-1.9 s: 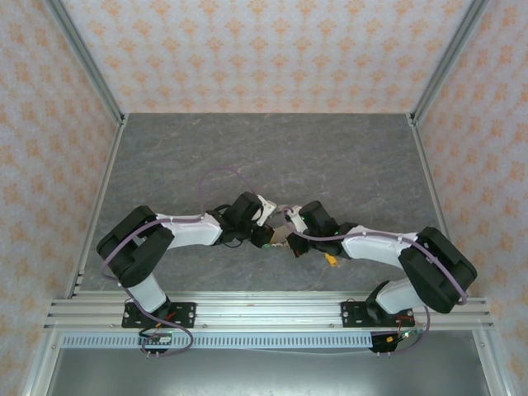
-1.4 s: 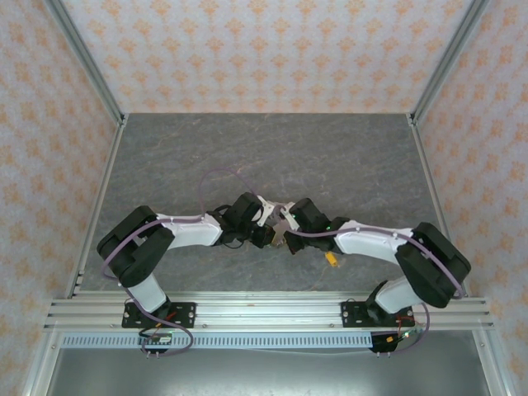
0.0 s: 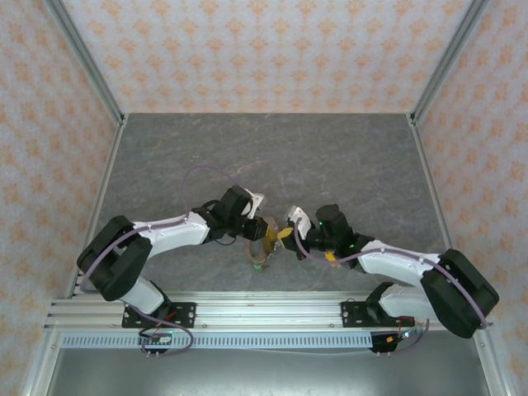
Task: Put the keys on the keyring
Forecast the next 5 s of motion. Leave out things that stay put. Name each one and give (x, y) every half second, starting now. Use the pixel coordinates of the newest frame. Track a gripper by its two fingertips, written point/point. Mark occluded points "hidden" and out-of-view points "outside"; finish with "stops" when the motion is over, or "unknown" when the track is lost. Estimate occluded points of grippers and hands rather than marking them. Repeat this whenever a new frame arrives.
metal keyring plate with small rings: (262, 240) (257, 238) (260, 231) (259, 236) (259, 250) (259, 251) (259, 252) (261, 250) (262, 247) (264, 243) (263, 242)
key with green tag: (258, 266) (252, 252) hidden hidden (250, 263) (251, 260) (252, 258) (255, 259) (256, 258) stops
key with red tag: (276, 228) (282, 231) hidden hidden (276, 233) hidden hidden (283, 241) (282, 239) hidden hidden
robot's left gripper: (265, 229)/(267, 230) (266, 229)/(268, 230) (257, 211)/(260, 212) (255, 228)/(258, 228) (252, 246)/(253, 246) (255, 243)/(255, 243) (255, 244)/(256, 244) (256, 244)/(256, 244) (256, 243)/(256, 243) (258, 243)/(258, 243) (261, 245)/(261, 245)
robot's right gripper: (279, 237)/(279, 237) (274, 236)/(274, 236) (278, 223)/(278, 223) (277, 226)/(277, 226) (278, 250)/(278, 250) (277, 256)/(277, 256) (278, 257)/(278, 257) (282, 256)/(282, 256) (281, 251)/(281, 251) (278, 241)/(278, 241) (273, 235)/(273, 235)

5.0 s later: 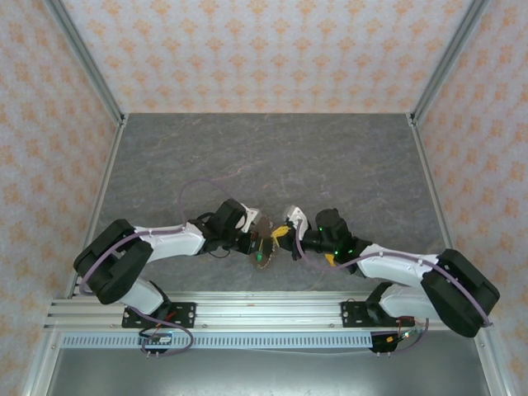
metal keyring plate with small rings: (263, 242) (262, 237) (259, 246) (258, 251) (259, 252) (262, 252) (265, 252) (266, 253) (265, 253) (267, 251) (269, 248)
key with green tag: (259, 257) hidden hidden (269, 284) (276, 279) (278, 275) (280, 271) (278, 271) (276, 272) (277, 269) (277, 266)
robot's left gripper: (261, 245)/(261, 245) (255, 229)/(258, 230) (245, 217)/(251, 224) (250, 225)/(253, 227) (257, 222)/(259, 223) (256, 219)/(259, 225) (262, 230)/(264, 236) (263, 233)/(265, 240) (265, 234)/(266, 237) (265, 233)/(265, 233) (263, 231)/(263, 231)
robot's right gripper: (273, 235)/(273, 235) (271, 225)/(271, 225) (272, 217)/(272, 217) (263, 233)/(263, 233) (263, 237)/(263, 237) (271, 230)/(271, 230) (269, 233)/(269, 233) (267, 234)/(267, 234) (267, 235)/(267, 235) (271, 237)/(271, 230) (295, 204)/(300, 200)

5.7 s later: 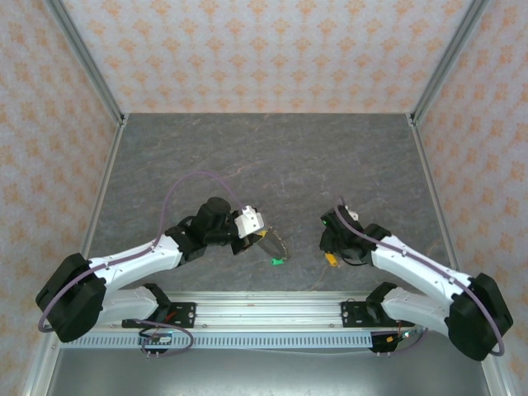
key with green tag: (277, 262) (275, 263) (272, 264) (271, 264) (271, 264) (271, 264) (271, 264) (270, 265) (266, 267) stops
robot's right gripper: (327, 242)/(336, 244) (324, 251)/(331, 252) (324, 250)/(328, 250) (322, 249)/(327, 250) (324, 250)/(325, 250) (323, 253)/(325, 253) (323, 253)/(325, 254) (316, 238)/(316, 238) (302, 230)/(302, 230) (299, 241)/(299, 241) (298, 241)/(300, 240)

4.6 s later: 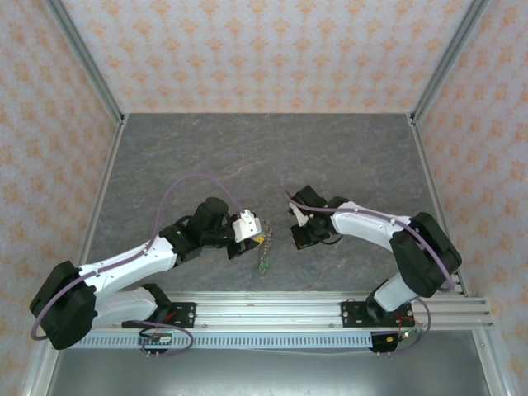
key with yellow tag: hidden hidden hidden hidden hidden hidden (282, 233) (279, 240) (275, 240) stops
robot's right gripper: (299, 242)/(299, 242) (298, 241)/(300, 240) (296, 239)/(299, 238) (297, 239)/(300, 238) (299, 239)/(299, 239) (303, 228)/(303, 228) (287, 228)/(287, 228) (277, 235)/(277, 235) (272, 235)/(272, 235) stops

